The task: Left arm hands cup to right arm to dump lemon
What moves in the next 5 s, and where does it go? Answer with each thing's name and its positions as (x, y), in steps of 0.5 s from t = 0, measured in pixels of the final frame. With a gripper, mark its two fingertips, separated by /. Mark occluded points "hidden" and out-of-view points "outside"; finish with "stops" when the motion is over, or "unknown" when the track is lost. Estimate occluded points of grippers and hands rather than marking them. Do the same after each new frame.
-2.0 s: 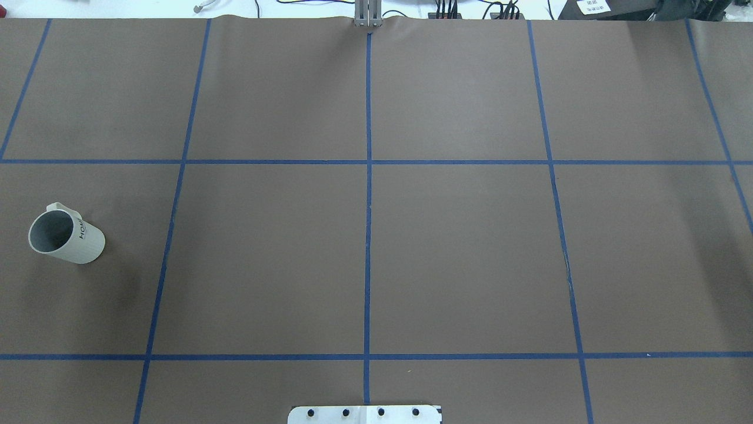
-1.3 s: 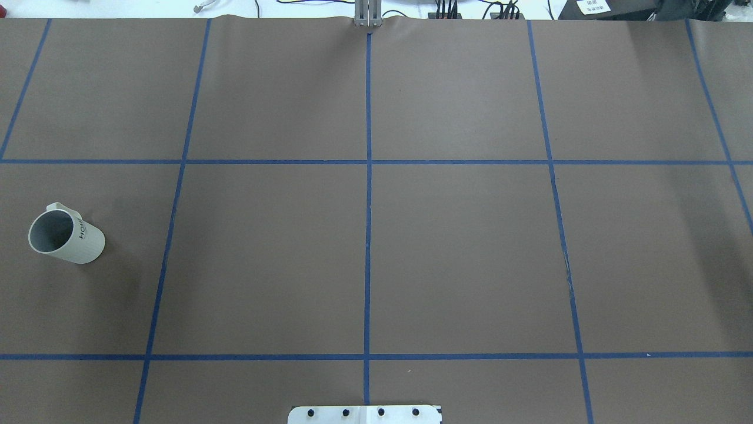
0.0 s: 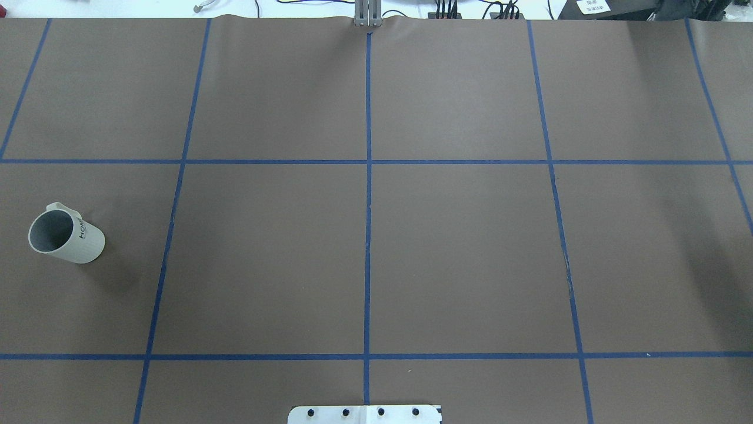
white mug: (66, 234) (66, 234) (66, 234) (66, 234) (72, 232) (87, 217) (123, 171) (191, 115) (259, 59) (307, 65) (327, 74)
robot's left gripper: outside outside/(27, 183) (8, 216)/(51, 218) (28, 227)/(49, 229) (47, 227)/(48, 227) (57, 214)/(58, 214) (108, 149)/(110, 149) (171, 93)/(173, 93) (229, 60)/(231, 59) (278, 68)/(280, 67) (296, 76)/(298, 75)
robot's right gripper: outside (722, 133)/outside (720, 134)/outside (722, 136)/outside (722, 136)/outside (699, 101)/(738, 84) (595, 69)/(630, 43) (486, 71)/(525, 40) (392, 91)/(432, 57) (338, 119)/(380, 86) (338, 125)/(379, 94)

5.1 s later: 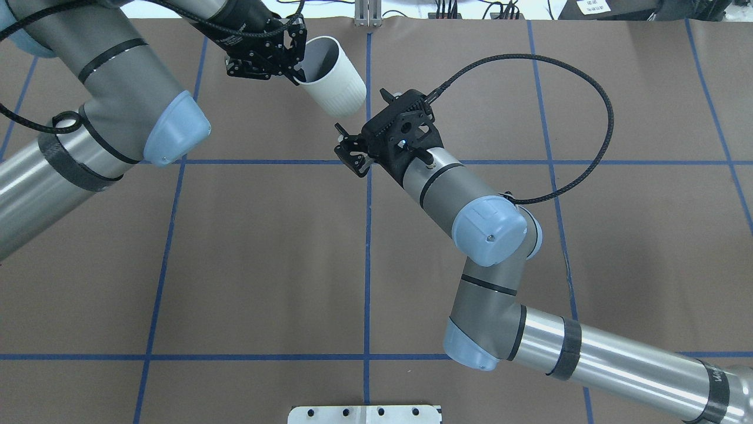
white mug: (332, 77) (344, 86) (348, 89) (351, 91) (358, 96) (362, 100) (372, 94) (408, 67) (481, 37) (577, 49) (673, 61)
robot's left gripper: (300, 79)/(301, 78) (312, 88)/(314, 87) (315, 91)/(317, 90) (319, 94)/(321, 93) (328, 100)/(330, 99) (331, 102)/(333, 101) (308, 102)/(342, 87) (217, 60)/(264, 43) (115, 36)/(162, 37) (9, 46)/(53, 61) outside
robot's right gripper: (338, 125)/(379, 94) (340, 124)/(380, 92) (341, 124)/(381, 90) (342, 124)/(382, 91) (342, 124)/(382, 90) (344, 122)/(381, 91) (347, 121)/(384, 90) (387, 92)/(426, 66) (447, 51)/(488, 33) (536, 46)/(578, 28) (632, 91)/(673, 74)

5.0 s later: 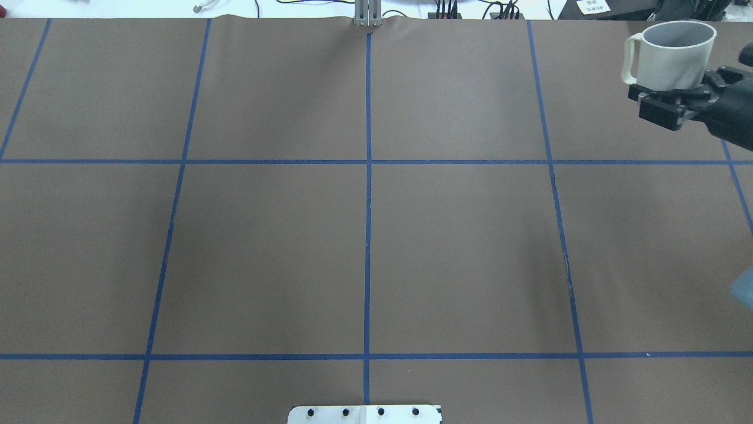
white mug: (673, 61) (735, 114) (750, 137) hidden hidden hidden hidden hidden hidden hidden hidden
robot's right gripper: (632, 91)/(673, 74) (716, 143)/(750, 132) outside outside outside outside outside outside outside outside outside

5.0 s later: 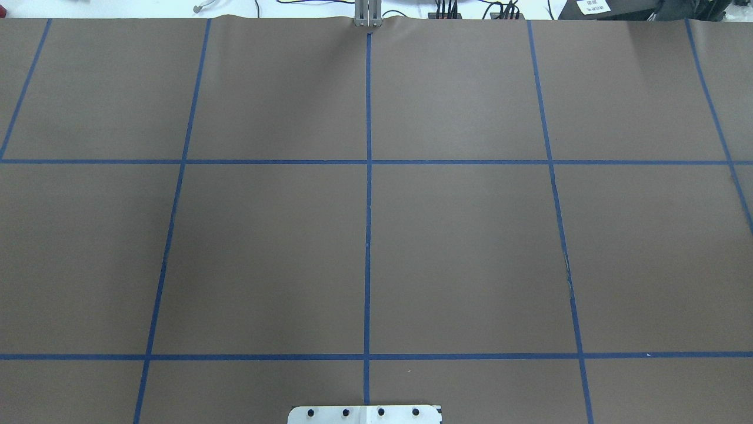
white mug: hidden hidden hidden hidden hidden hidden (728, 118) (662, 81) (571, 71) (466, 53) (408, 45)
robot's left gripper: outside outside outside outside outside outside outside (24, 41)/(69, 44) (115, 38)/(162, 32) (182, 34)/(229, 17) (247, 38)/(292, 12)
robot's right gripper: outside outside outside outside outside outside (700, 133)/(733, 120) (596, 96)/(630, 80) (488, 87)/(525, 69) (419, 68)/(458, 52) (383, 65)/(423, 48)

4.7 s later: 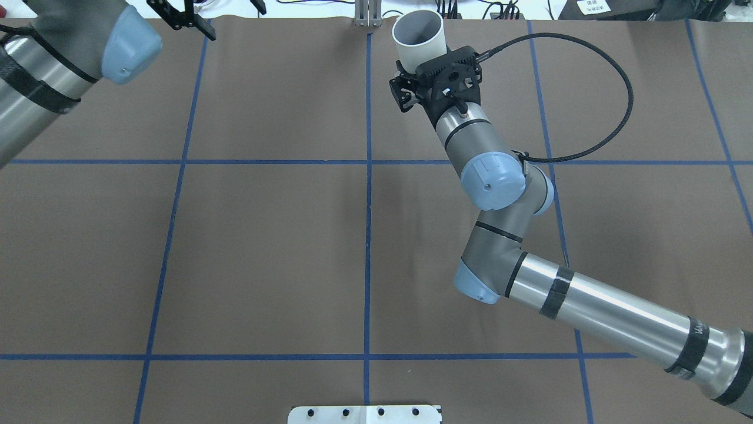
white mug: (421, 45) (399, 47) (381, 64) (372, 68) (367, 72) (370, 72) (372, 70) stops
robot's left gripper: (214, 36)/(260, 13) (265, 40)/(311, 12) (299, 46)/(345, 19) (314, 59)/(360, 33) (315, 63)/(361, 38) (316, 64)/(361, 40) (329, 65)/(357, 50) (340, 71)/(356, 62) (344, 72)/(356, 66) (347, 71)/(351, 68) (347, 70)/(349, 69)
robot's right gripper: (400, 63)/(440, 47) (377, 71)/(416, 53) (366, 84)/(404, 65) (352, 88)/(391, 69) (353, 89)/(393, 72) (354, 88)/(395, 72) (356, 87)/(396, 71) (358, 86)/(398, 70) (358, 87)/(399, 70) stops

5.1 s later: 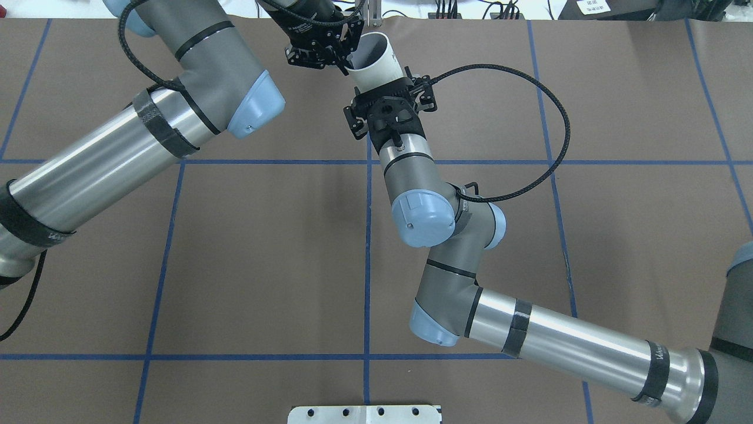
white mug: (375, 68) (375, 67) (373, 64) (344, 63) (305, 63) (266, 62) (201, 92) (105, 152) (77, 174) (68, 182) (67, 185)
robot's left gripper: (347, 69)/(349, 68) (346, 68)/(348, 67) (344, 65)/(346, 64) (325, 56)/(327, 55) (285, 49)/(287, 49) (241, 55)/(243, 55) (159, 90)/(161, 90) (80, 142)/(82, 142) (49, 168)/(50, 169) (42, 172)/(45, 172) (1, 153)/(38, 161)
robot's right gripper: (361, 91)/(407, 73) (357, 115)/(403, 97) (354, 150)/(403, 130) (361, 132)/(413, 111) (388, 94)/(438, 75) (443, 64)/(491, 51) (521, 43)/(569, 35) (621, 47)/(669, 41) (702, 49)/(751, 40) (745, 62)/outside (752, 73)/outside

